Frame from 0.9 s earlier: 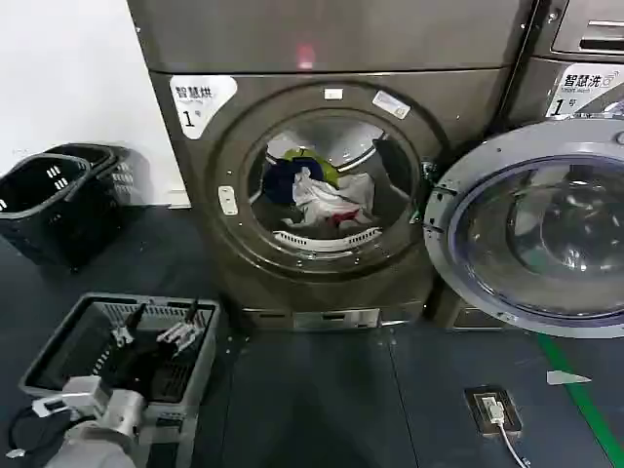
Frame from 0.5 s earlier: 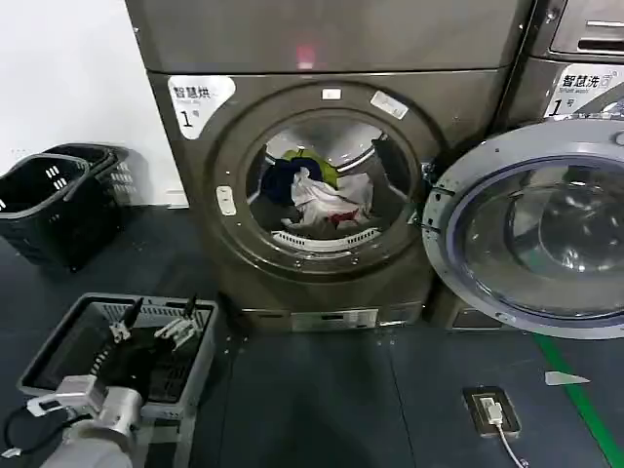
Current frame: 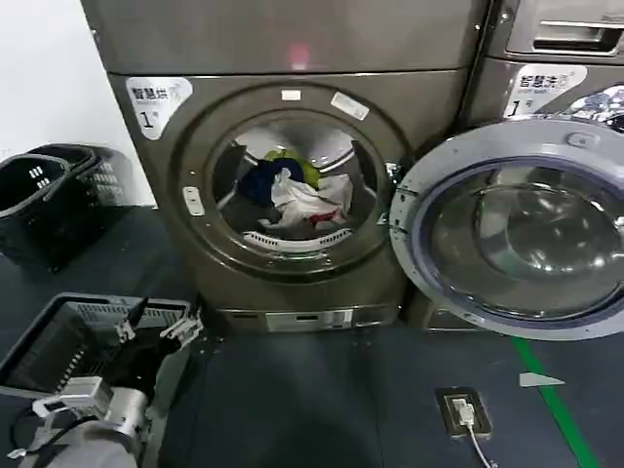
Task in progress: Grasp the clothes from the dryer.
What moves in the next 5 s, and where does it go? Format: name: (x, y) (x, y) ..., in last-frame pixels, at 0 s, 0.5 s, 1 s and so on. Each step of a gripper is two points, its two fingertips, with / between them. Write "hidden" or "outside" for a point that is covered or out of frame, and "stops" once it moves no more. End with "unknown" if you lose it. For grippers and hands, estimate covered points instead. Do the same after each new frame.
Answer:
white garment with red print: (307, 203) (281, 203) (268, 206) (270, 212) (269, 223) (264, 240) (260, 261) (261, 284) (262, 293) stops
robot's left gripper: (173, 295)/(212, 293) (172, 295)/(211, 294) (172, 294)/(211, 293) (177, 290)/(216, 289) (178, 289)/(217, 288) (177, 286)/(216, 285) (178, 287)/(217, 287) (179, 287)/(217, 288) (182, 283)/(220, 284) (205, 245)/(239, 245) (226, 207)/(255, 206)

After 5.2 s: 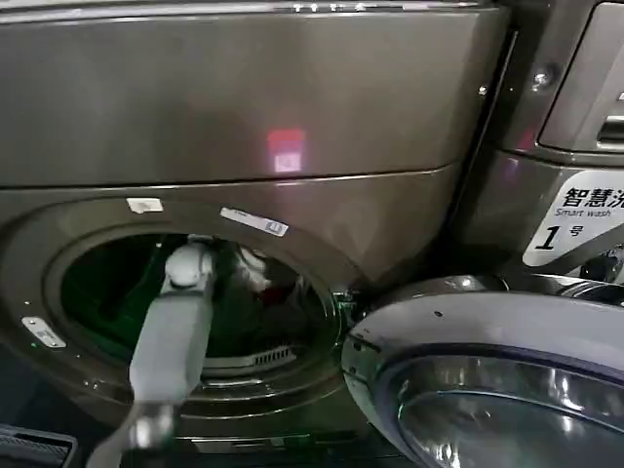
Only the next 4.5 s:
white garment with red print: (263, 292) (264, 292) (264, 293) (265, 294) (265, 295) (267, 291) (266, 284) (263, 277) (256, 280) (249, 283)
robot's left gripper: (233, 194)/(261, 193) (259, 187)/(284, 188) (294, 218)/(311, 232) (281, 251)/(287, 275) (278, 272)/(278, 285) (276, 277)/(276, 277) (307, 256)/(307, 256) (309, 202)/(309, 202) (259, 198)/(259, 198) (236, 209)/(236, 209)

